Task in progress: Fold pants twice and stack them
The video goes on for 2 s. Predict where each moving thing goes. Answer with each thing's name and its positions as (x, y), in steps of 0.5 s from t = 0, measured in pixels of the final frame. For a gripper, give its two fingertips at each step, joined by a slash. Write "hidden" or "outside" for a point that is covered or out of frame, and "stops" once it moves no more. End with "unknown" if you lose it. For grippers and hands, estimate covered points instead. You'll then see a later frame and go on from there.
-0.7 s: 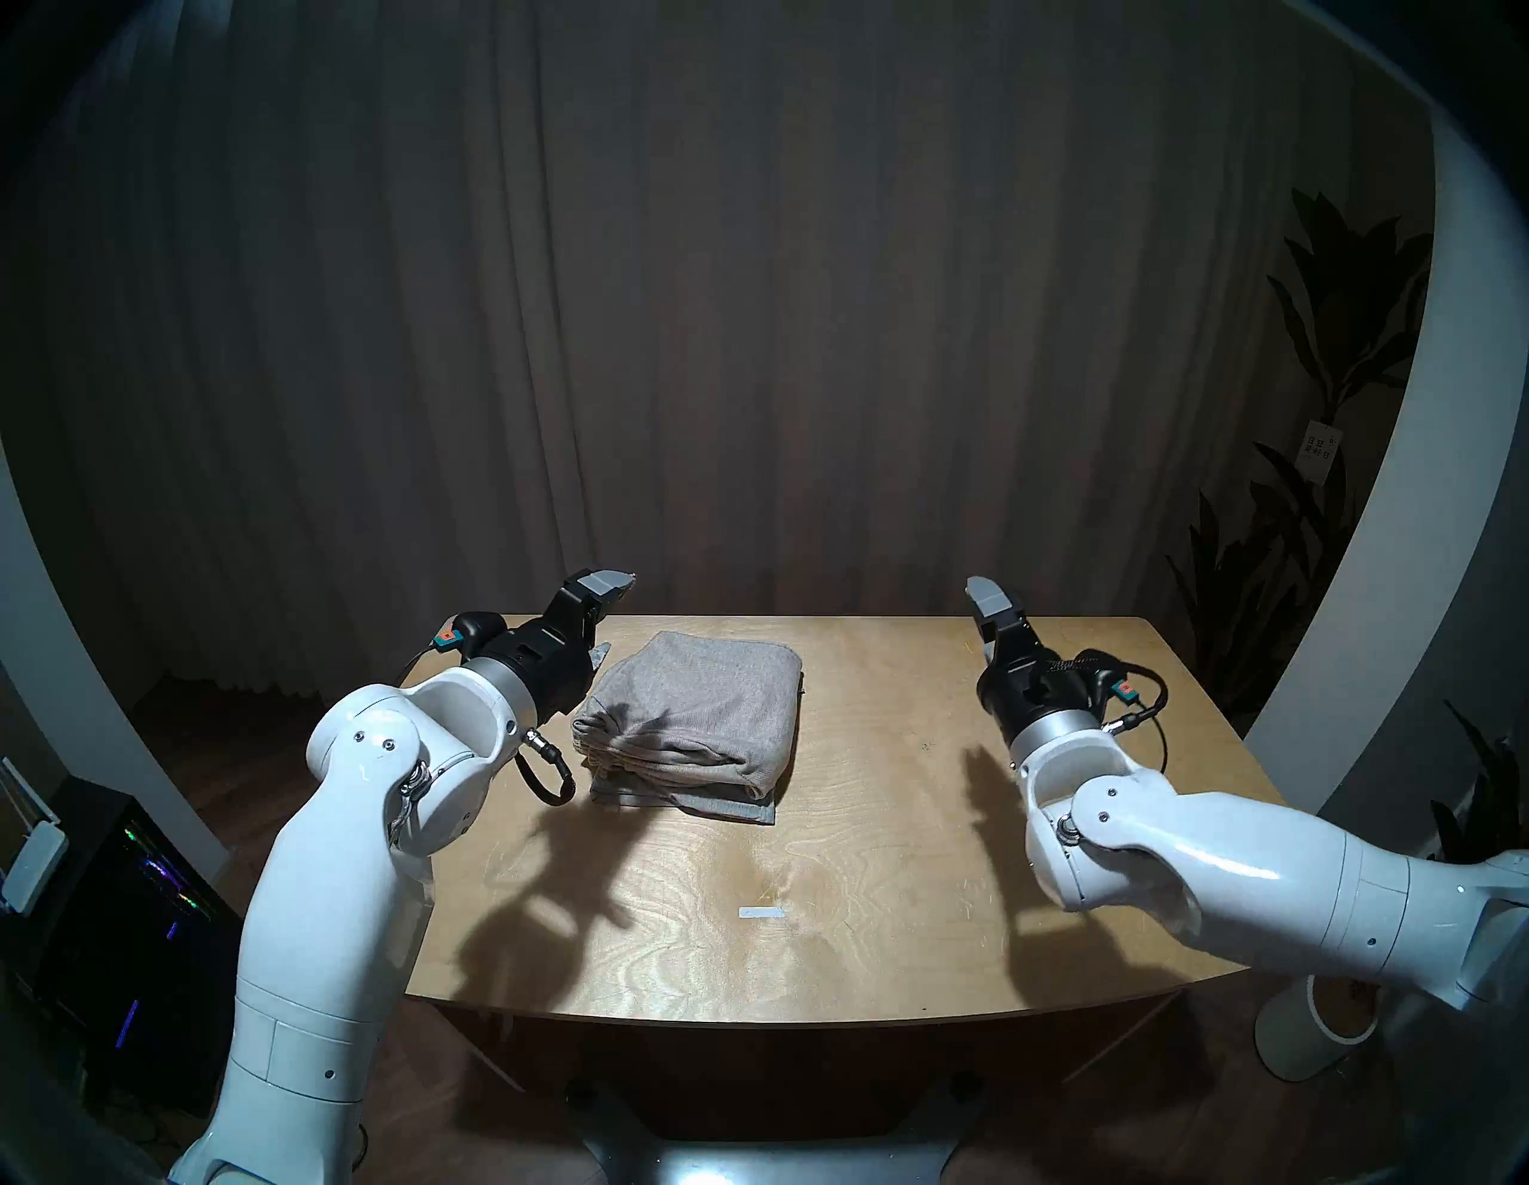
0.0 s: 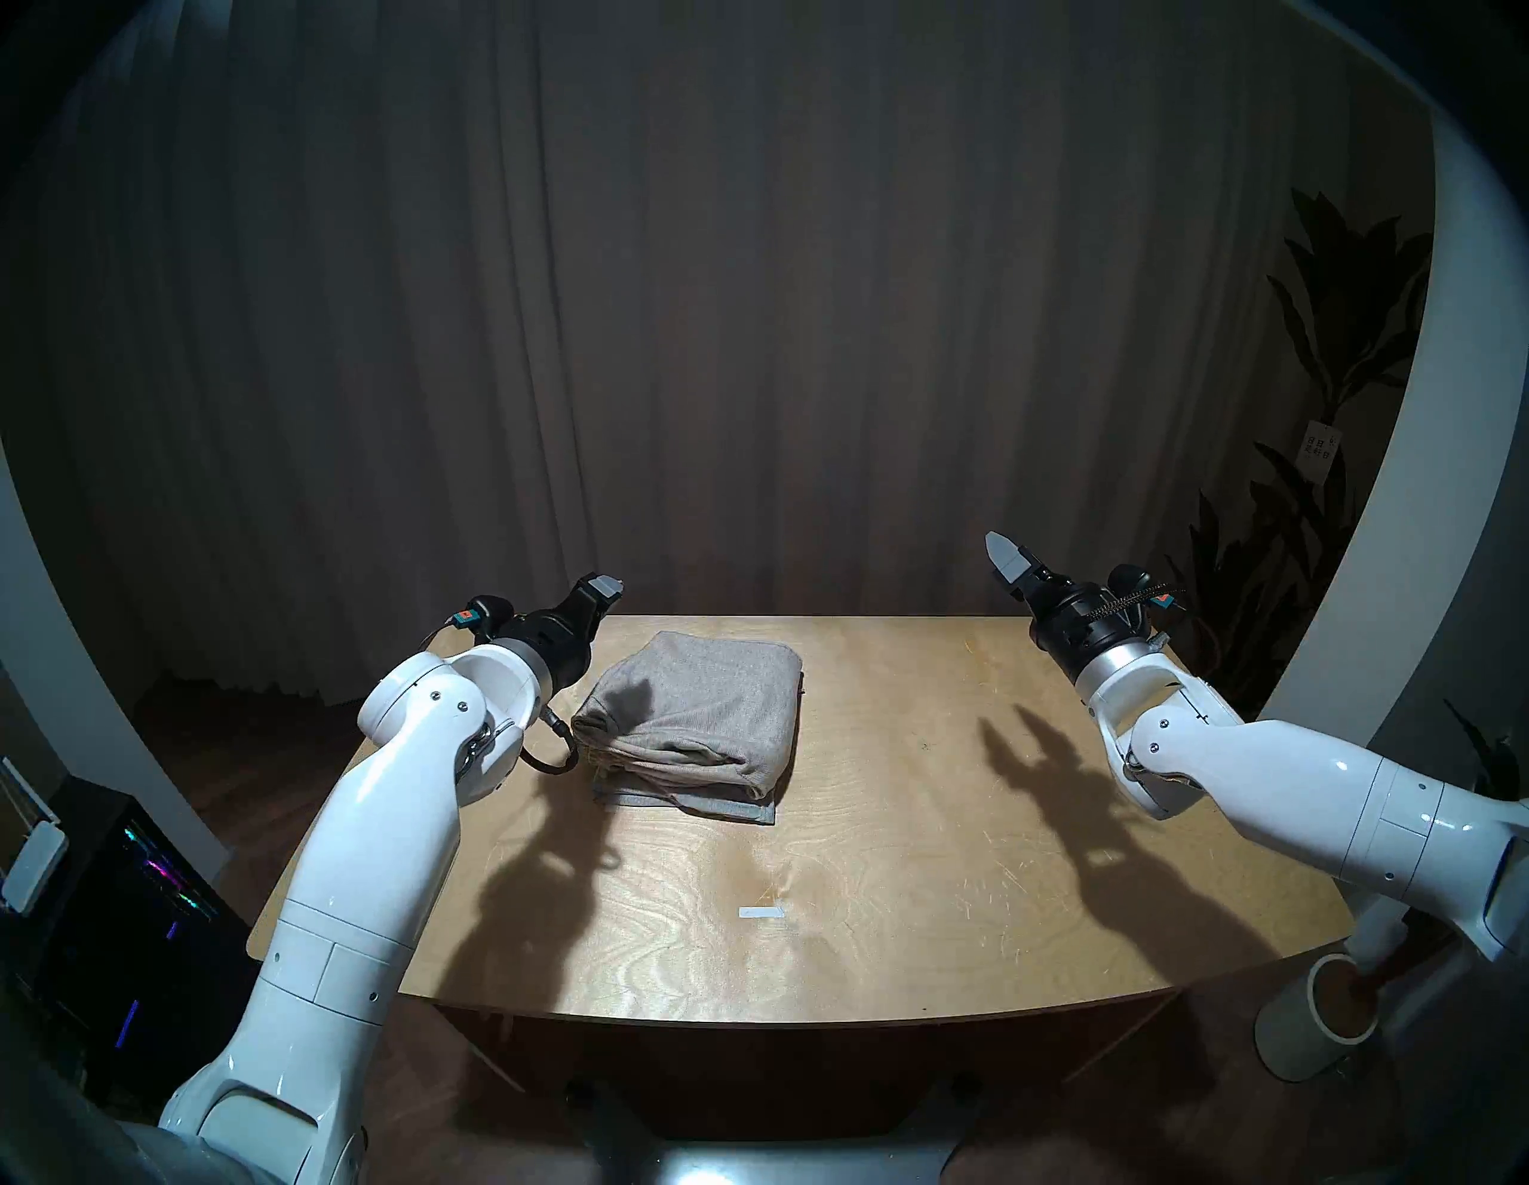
robot's left gripper: (582, 635)/(617, 588) (556, 616)/(604, 582) (550, 593)/(610, 581) (540, 565)/(602, 564) (543, 557)/(603, 555)
robot's right gripper: (1025, 562)/(991, 536) (1036, 571)/(995, 554) (1028, 592)/(984, 579) (1025, 596)/(977, 585) (1017, 588)/(970, 577)

